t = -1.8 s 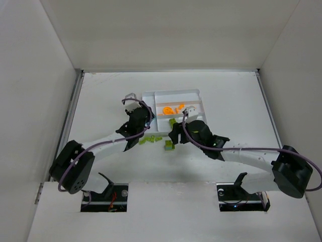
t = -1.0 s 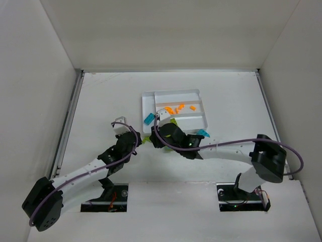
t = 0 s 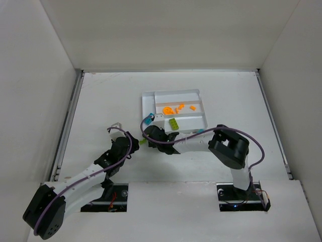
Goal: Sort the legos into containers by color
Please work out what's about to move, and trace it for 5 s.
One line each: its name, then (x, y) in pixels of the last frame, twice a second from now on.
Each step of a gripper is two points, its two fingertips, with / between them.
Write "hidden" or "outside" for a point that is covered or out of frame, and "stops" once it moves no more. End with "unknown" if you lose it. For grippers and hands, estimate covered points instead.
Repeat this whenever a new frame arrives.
small lime green lego piece: (142, 142) (143, 141) hidden hidden hidden hidden hidden hidden (170, 99) stops
robot's left gripper: (130, 142)/(137, 140) (135, 144)/(141, 142) (137, 143)/(143, 142) (138, 141)/(142, 140) (137, 137)/(140, 137) (148, 120)/(152, 119) (163, 100)/(166, 99) (162, 94)/(168, 93) (147, 110)/(150, 109) (133, 136)/(139, 134) (131, 140)/(136, 138)
robot's right gripper: (151, 139)/(155, 138) (156, 137)/(158, 137) (154, 132)/(156, 131) (166, 106)/(169, 106) (173, 92)/(176, 92) (173, 96)/(180, 96) (189, 112)/(193, 113) (176, 127)/(181, 127) (150, 147)/(155, 145) (149, 142)/(156, 140) (148, 137)/(156, 135)

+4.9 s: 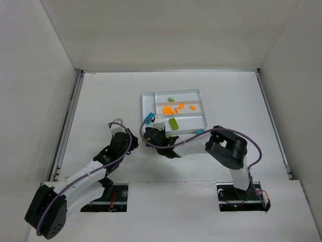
small lime green lego piece: hidden hidden (145, 139) hidden hidden hidden hidden hidden hidden (163, 96) (163, 96)
robot's left gripper: (131, 140)/(136, 138) (131, 141)/(138, 139) (136, 144)/(143, 143) (141, 139)/(146, 138) (142, 137)/(145, 137) (141, 133)/(144, 133) (155, 112)/(158, 111) (165, 94)/(167, 93) (164, 92)/(171, 91) (155, 102)/(161, 100) (141, 120)/(147, 118)
robot's right gripper: (148, 137)/(156, 136) (149, 137)/(154, 136) (159, 139)/(164, 138) (157, 133)/(162, 133) (171, 103)/(175, 103) (173, 93)/(180, 94) (185, 99)/(191, 100) (188, 123)/(193, 123) (183, 128)/(191, 128) (167, 145)/(178, 140) (161, 142)/(171, 138)

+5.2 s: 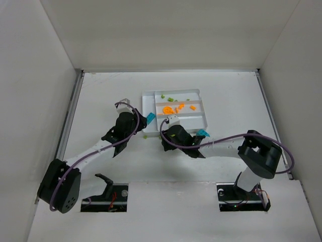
lime green stepped lego brick: hidden hidden (167, 118) (163, 120) (163, 116) (164, 114) (165, 115) (164, 115) (163, 115) (158, 117) (163, 122)
teal square lego brick: hidden hidden hidden (166, 118) (166, 115) (168, 113) (169, 114) (168, 113) (168, 114) (180, 118) (181, 122)
robot's left gripper: (140, 121)/(146, 119) (141, 123)/(148, 120) (153, 124)/(157, 120) (159, 119)/(162, 116) (158, 115)/(160, 113) (161, 113)/(163, 109) (162, 114)/(164, 110) (161, 114)/(163, 109) (162, 114)/(163, 111) (156, 117)/(159, 114) (163, 118)/(168, 117)
robot's right gripper: (162, 143)/(171, 139) (166, 136)/(172, 134) (167, 115)/(171, 116) (163, 115)/(165, 117) (163, 111)/(163, 114) (166, 109)/(166, 113) (168, 110)/(168, 114) (167, 110)/(166, 113) (166, 110)/(165, 113) (178, 115)/(178, 118) (181, 123)/(184, 125)

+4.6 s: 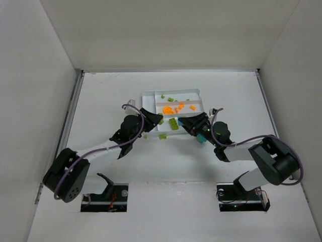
lime green stepped lego brick: (160, 119) (164, 122) (167, 125) (167, 125) hidden (167, 125) stops
teal square lego brick: (181, 121) (181, 122) (179, 123) (169, 124) (167, 126) (169, 129) (169, 131) (169, 132) stops
robot's left gripper: (158, 118)/(162, 116) (163, 120)/(168, 119) (160, 118)/(167, 117) (160, 124)/(167, 125) (157, 123)/(163, 128) (162, 132)/(171, 140) (163, 132)/(172, 140) (164, 131)/(170, 136) (164, 130)/(171, 136) (165, 131)/(174, 138) (167, 130)/(175, 137)
robot's right gripper: (179, 118)/(179, 121) (180, 123)/(183, 125) (176, 121)/(179, 123) (168, 118)/(168, 122) (163, 126)/(163, 130) (167, 125)/(167, 129) (166, 130)/(166, 134) (166, 130)/(166, 133) (166, 129)/(166, 133) (167, 130)/(167, 134) (167, 133)/(167, 136)

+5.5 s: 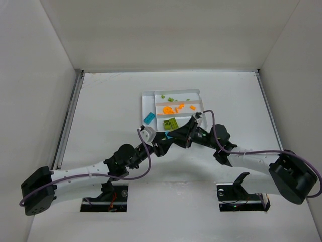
lime green square lego brick: hidden (172, 133) (173, 134) (178, 132) (184, 127) (186, 125) stops
robot's left gripper: (169, 132)/(174, 137) (167, 132)/(173, 137) (169, 134)/(174, 138) (170, 135)/(175, 140) (162, 128)/(168, 131) (153, 114)/(159, 113) (151, 106)/(157, 104) (150, 106)/(155, 104) (147, 108)/(157, 105) (149, 109)/(159, 106) (148, 113)/(158, 111)
robot's right gripper: (168, 133)/(167, 137) (174, 128)/(173, 133) (172, 132)/(172, 136) (175, 133)/(176, 136) (182, 119)/(185, 121) (183, 120)/(189, 122) (187, 115)/(192, 116) (196, 121)/(207, 124) (196, 134)/(212, 134) (197, 134)/(213, 134) (195, 135)/(206, 134)

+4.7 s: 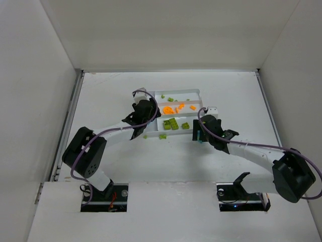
large teal rounded lego brick: (203, 135) hidden hidden (183, 111) (178, 109) (175, 108) (173, 111) (174, 114) (179, 115) (180, 119) (181, 121)
lime green long lego brick: hidden hidden hidden (178, 111) (173, 108) (170, 107) (168, 111) (168, 112) (174, 113) (175, 118) (175, 120)
small teal lego brick: (200, 139) hidden hidden (175, 113) (169, 110) (166, 108) (163, 113) (164, 115) hidden hidden hidden
robot's left gripper: (149, 112)/(159, 109) (149, 112)/(159, 110) (156, 115)/(164, 113) (163, 117)/(168, 113) (162, 115)/(165, 109) (161, 112)/(163, 107) (164, 110)/(165, 107) (165, 111)/(166, 108) (152, 106)/(156, 104) (149, 105)/(155, 103) (147, 100)/(156, 97)
robot's right gripper: (195, 133)/(209, 133) (196, 136)/(205, 136) (197, 132)/(203, 132) (180, 112)/(184, 114) (171, 107)/(172, 110) (170, 105)/(170, 109) (167, 109)/(166, 113) (169, 110)/(169, 114) (175, 112)/(175, 115) (174, 118)/(176, 120) (176, 121)/(179, 123)

